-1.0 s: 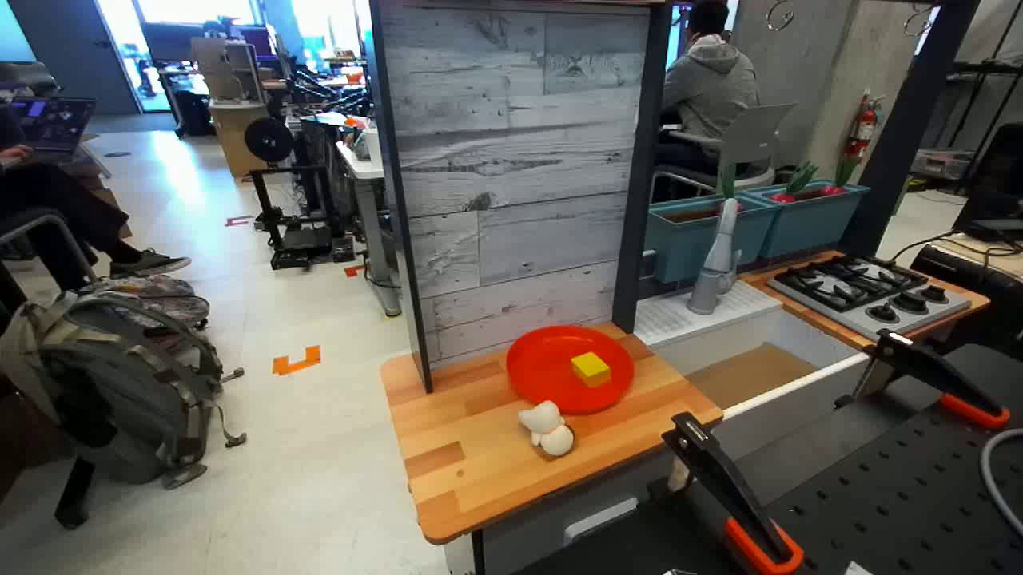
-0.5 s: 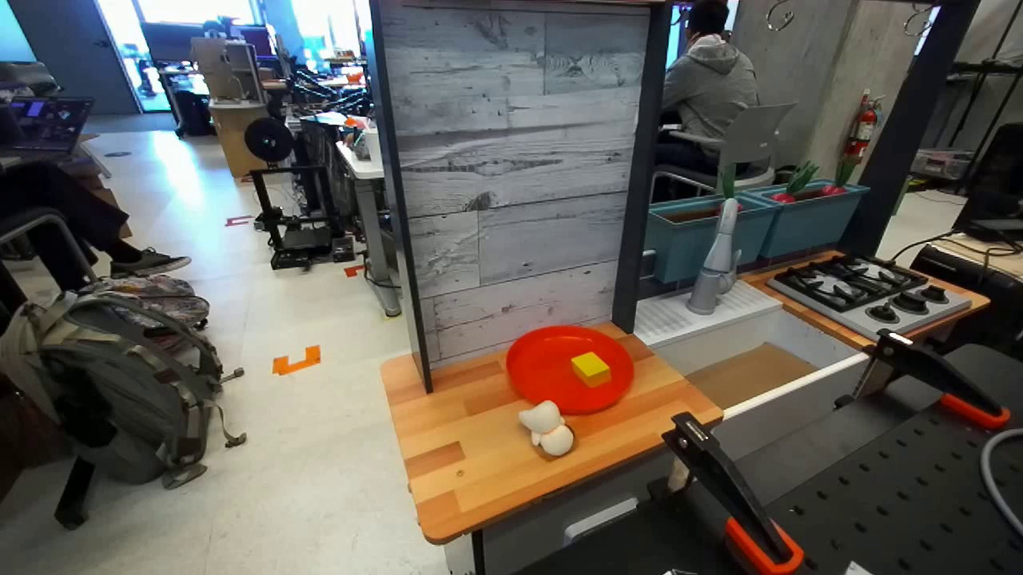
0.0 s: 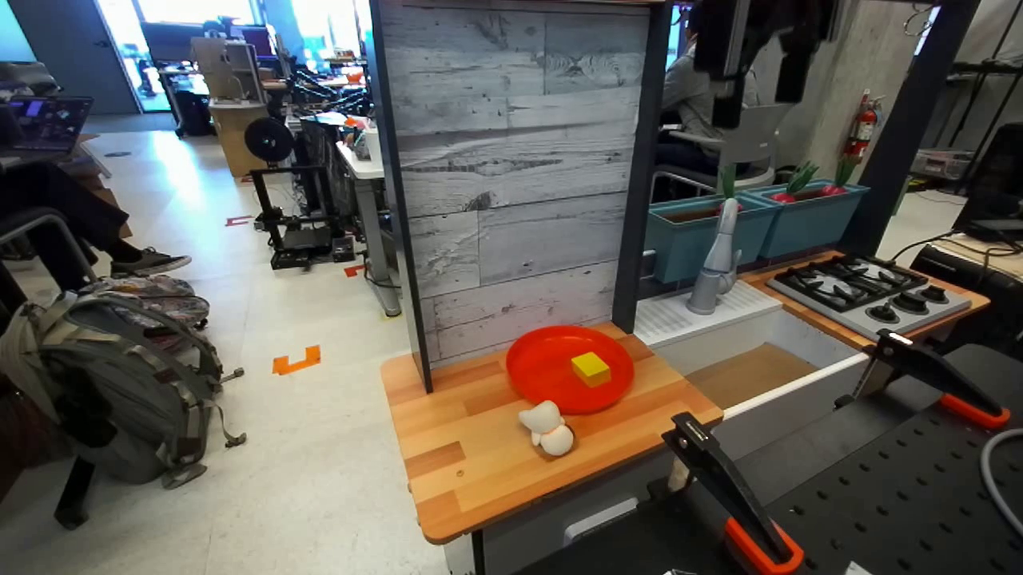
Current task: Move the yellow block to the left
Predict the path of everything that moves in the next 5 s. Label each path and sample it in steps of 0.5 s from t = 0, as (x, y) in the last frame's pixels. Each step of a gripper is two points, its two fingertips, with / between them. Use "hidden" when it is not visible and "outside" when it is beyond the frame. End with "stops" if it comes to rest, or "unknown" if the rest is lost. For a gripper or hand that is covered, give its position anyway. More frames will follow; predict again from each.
yellow block: (591, 369) (591, 369) (591, 369) (591, 369) (592, 368) (587, 366) (573, 365) (545, 385) (516, 405) (495, 419) (489, 422)
gripper: (786, 102)/(729, 127) (727, 252)/(670, 276) (686, 323)/(628, 342) (637, 346)/(583, 363) (610, 360)/(569, 375) (601, 361)/(577, 369) (581, 353)/(556, 365) (538, 357)/(513, 373) (516, 392)/(491, 410) (501, 410)/(476, 428) (502, 390)/(451, 428)

